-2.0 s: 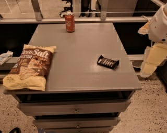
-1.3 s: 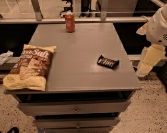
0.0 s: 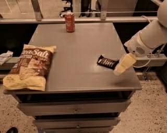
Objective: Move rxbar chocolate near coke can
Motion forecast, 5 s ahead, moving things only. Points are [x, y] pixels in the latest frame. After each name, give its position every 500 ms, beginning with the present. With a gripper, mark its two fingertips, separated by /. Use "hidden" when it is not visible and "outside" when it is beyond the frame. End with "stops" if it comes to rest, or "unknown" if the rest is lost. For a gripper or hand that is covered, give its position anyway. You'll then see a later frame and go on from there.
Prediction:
black rxbar chocolate bar: [108, 62] [108, 62] [108, 62] [108, 62] [110, 61] [108, 60] [105, 58] [106, 59] stops
robot gripper with yellow fingers: [116, 74]/[125, 44] [111, 74]/[121, 48] [110, 71]/[118, 52] [111, 67]/[115, 57] [113, 64]/[115, 59] [111, 62]/[112, 58] [109, 56]/[109, 53] [109, 51]/[109, 48] [110, 49]/[109, 46] [109, 54]/[112, 48] [105, 62]/[117, 45]

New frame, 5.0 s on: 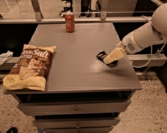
black rxbar chocolate bar: [107, 59] [107, 59] [107, 59] [107, 59] [107, 57] [106, 47] [102, 31] [94, 25] [85, 29] [80, 32] [79, 34]
robot gripper with yellow fingers: [105, 62]/[117, 45] [106, 66]/[120, 46] [107, 69]/[120, 51] [109, 65]/[115, 56] [112, 60]/[113, 56] [112, 48]/[111, 45] [107, 32]/[107, 30] [100, 26]/[99, 24] [90, 29]/[89, 27] [85, 32]/[84, 30] [81, 35]/[84, 28]

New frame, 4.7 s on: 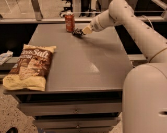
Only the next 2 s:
robot gripper with yellow fingers: [83, 32]/[83, 30] [79, 36]/[85, 27] [78, 38]/[88, 25] [82, 37]/[93, 22] [94, 32]/[107, 19]

